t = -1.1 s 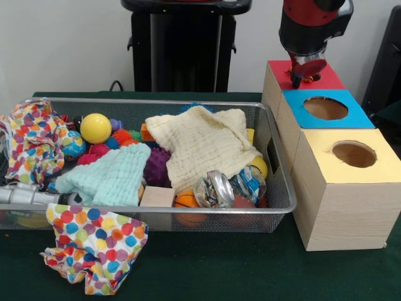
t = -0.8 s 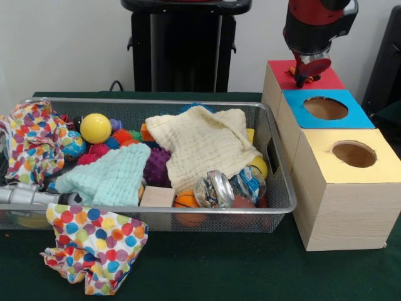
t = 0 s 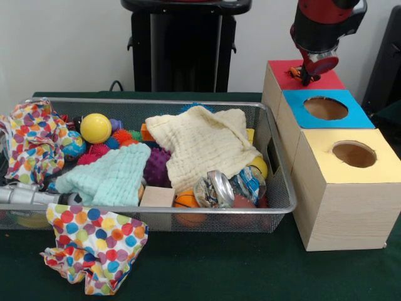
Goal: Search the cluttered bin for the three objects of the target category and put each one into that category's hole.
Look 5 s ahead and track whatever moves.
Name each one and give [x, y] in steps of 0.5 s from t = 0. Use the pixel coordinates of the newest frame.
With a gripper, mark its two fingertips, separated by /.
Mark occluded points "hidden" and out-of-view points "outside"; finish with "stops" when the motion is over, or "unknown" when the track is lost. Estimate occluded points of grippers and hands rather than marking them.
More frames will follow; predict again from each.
gripper: [301, 79]/[301, 79] [301, 79]/[301, 79] [301, 79]/[301, 79] [299, 80]/[299, 80] [297, 81]/[297, 81] [297, 81]/[297, 81] [298, 81]/[298, 81] [298, 81]/[298, 81] [298, 80]/[298, 80] [291, 78]/[291, 78] [253, 78]/[253, 78]

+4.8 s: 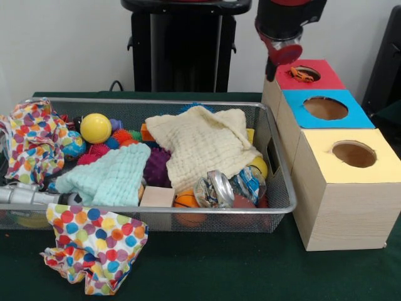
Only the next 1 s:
gripper: [264, 75]/[264, 75] [208, 90]/[208, 90] [160, 106]/[160, 106]

